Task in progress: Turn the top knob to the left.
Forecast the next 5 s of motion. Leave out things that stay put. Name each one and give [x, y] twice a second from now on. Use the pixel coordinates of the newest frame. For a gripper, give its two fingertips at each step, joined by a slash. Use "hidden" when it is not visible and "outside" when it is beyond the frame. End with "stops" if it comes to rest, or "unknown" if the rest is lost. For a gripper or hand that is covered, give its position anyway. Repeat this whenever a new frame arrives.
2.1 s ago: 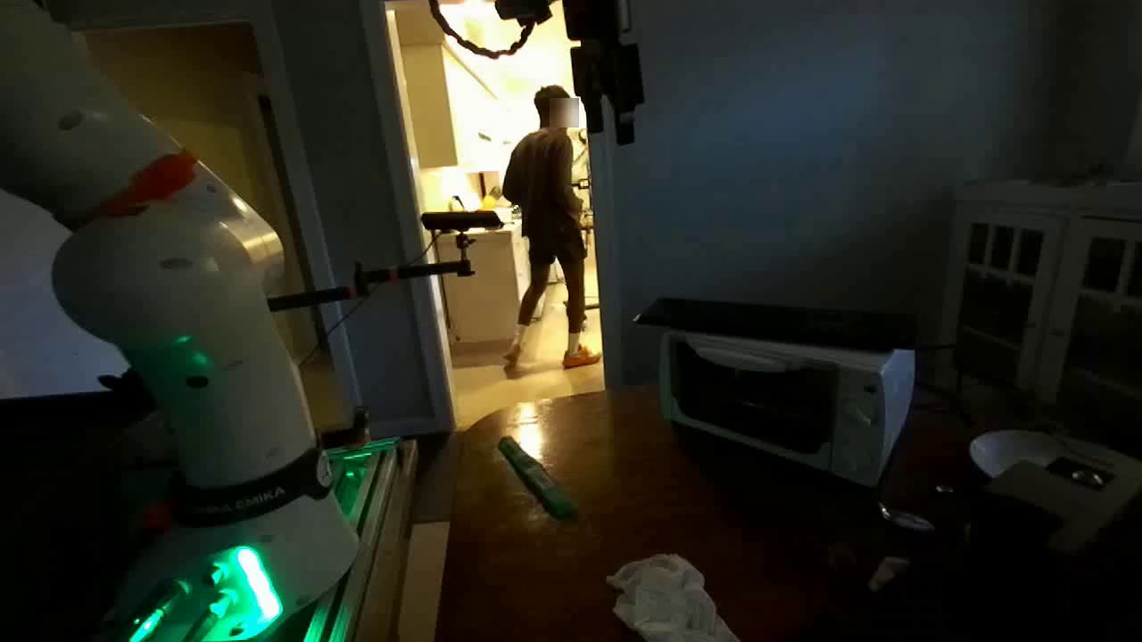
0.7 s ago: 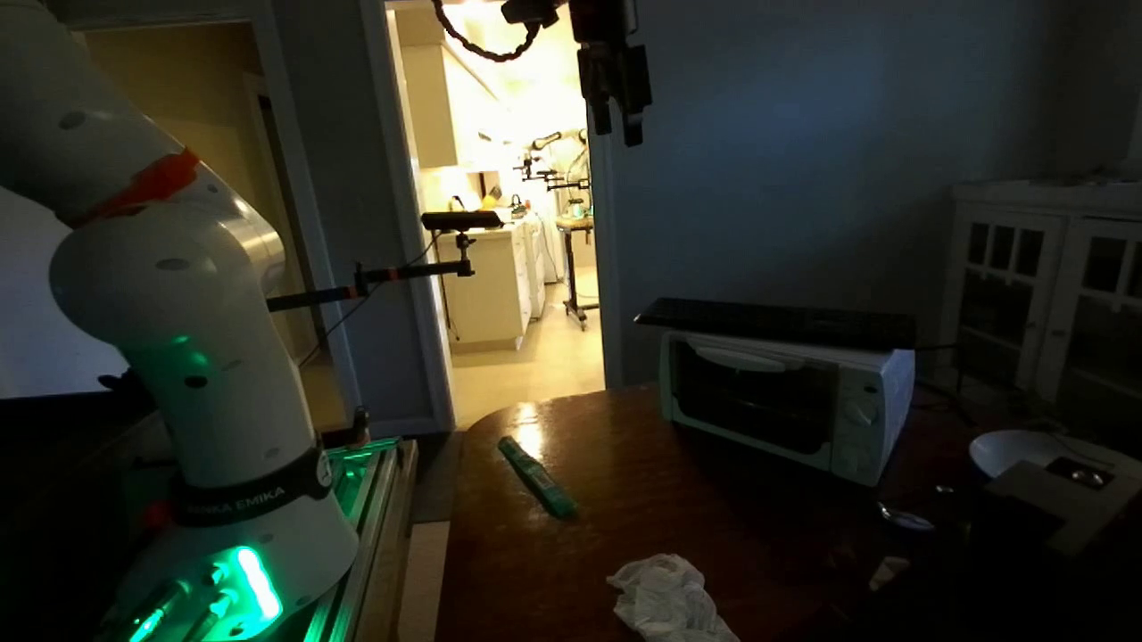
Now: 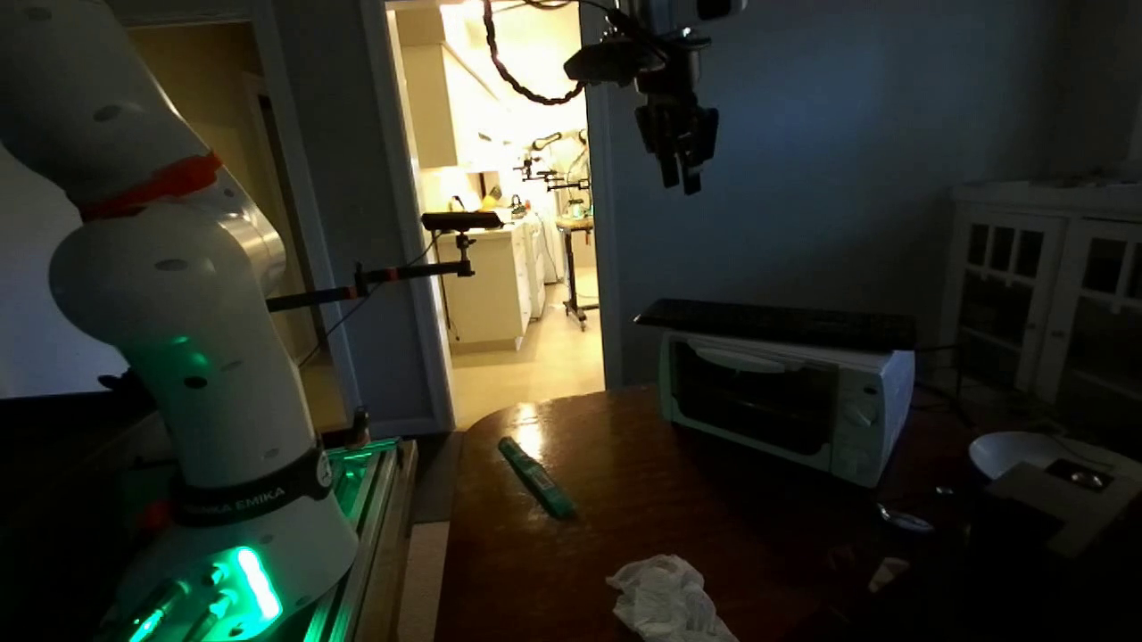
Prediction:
gripper: [693, 191]/[671, 185] [727, 238]/[727, 237] [762, 280]/[761, 280] [766, 278]/[766, 278] [774, 296]/[773, 296] [805, 334]/[805, 334] [818, 374]/[817, 374] [839, 398]/[838, 397] [841, 400]/[841, 400] [838, 409]/[838, 408] [853, 411]/[853, 411]

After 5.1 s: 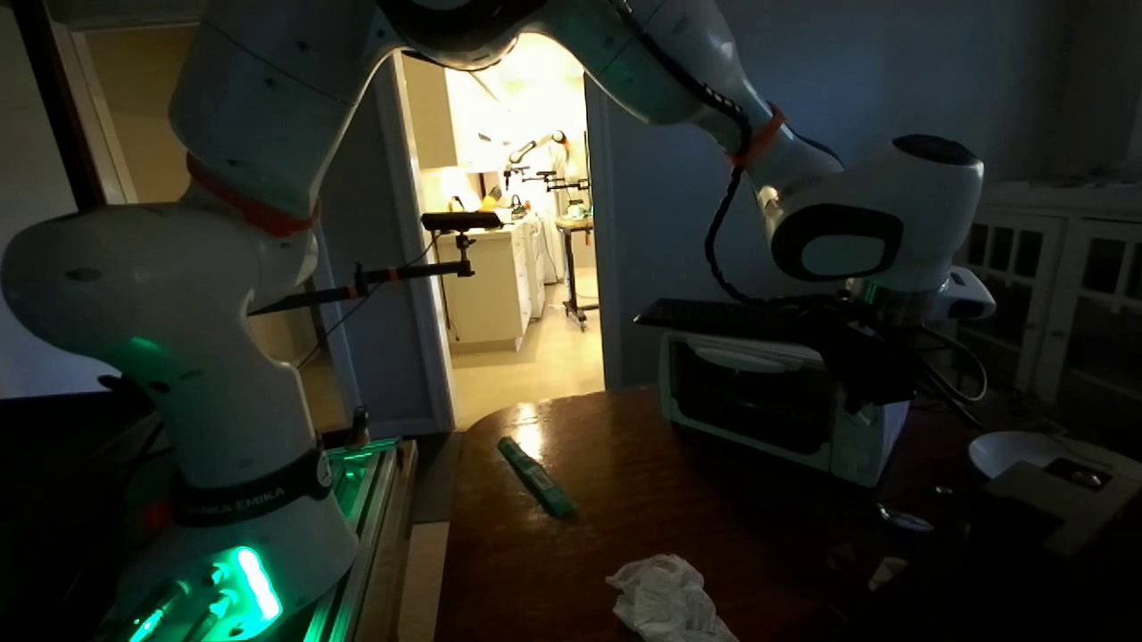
gripper: [855, 411]/[854, 411] [856, 409]/[855, 409] [863, 411]/[862, 411] [862, 410]/[862, 409] [853, 407]/[852, 407] [848, 408]/[848, 408] [845, 412]/[844, 412] [847, 413]/[847, 412] [847, 407]/[846, 407] [882, 408]/[881, 408] [865, 428]/[865, 428]

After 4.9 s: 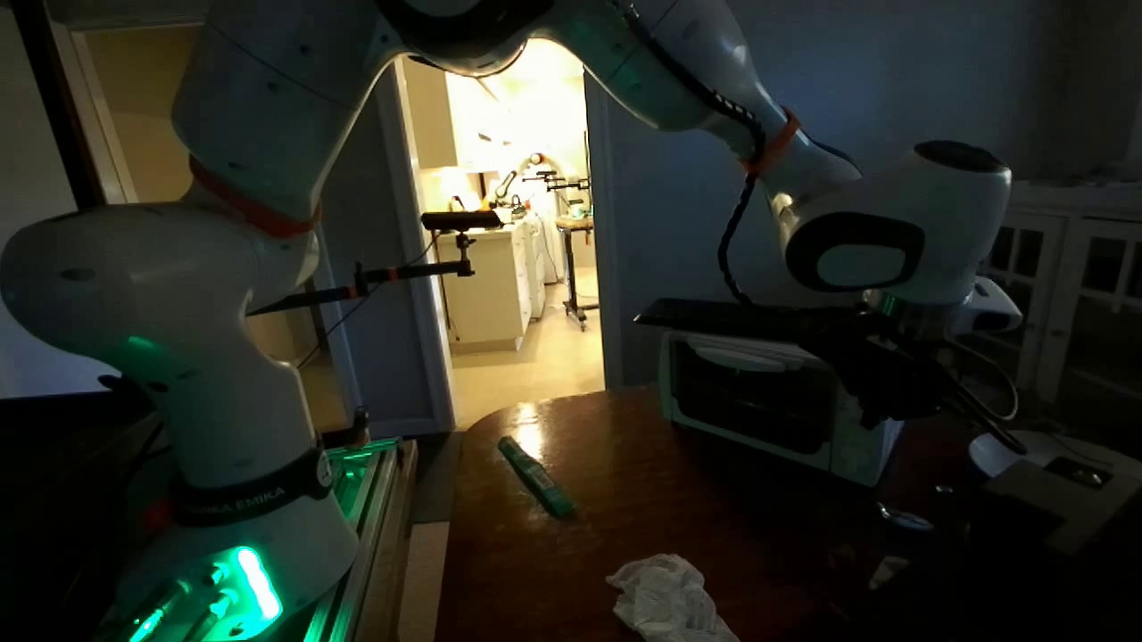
gripper: [871, 427]/[871, 427] [862, 433]/[861, 432] [870, 425]/[869, 425] [871, 428]/[871, 427] [873, 426]/[872, 425] [872, 421]/[871, 420] [868, 416]/[867, 415] [859, 404]/[858, 403] [870, 396]/[869, 396] [895, 393]/[861, 383] [873, 350]/[808, 332]

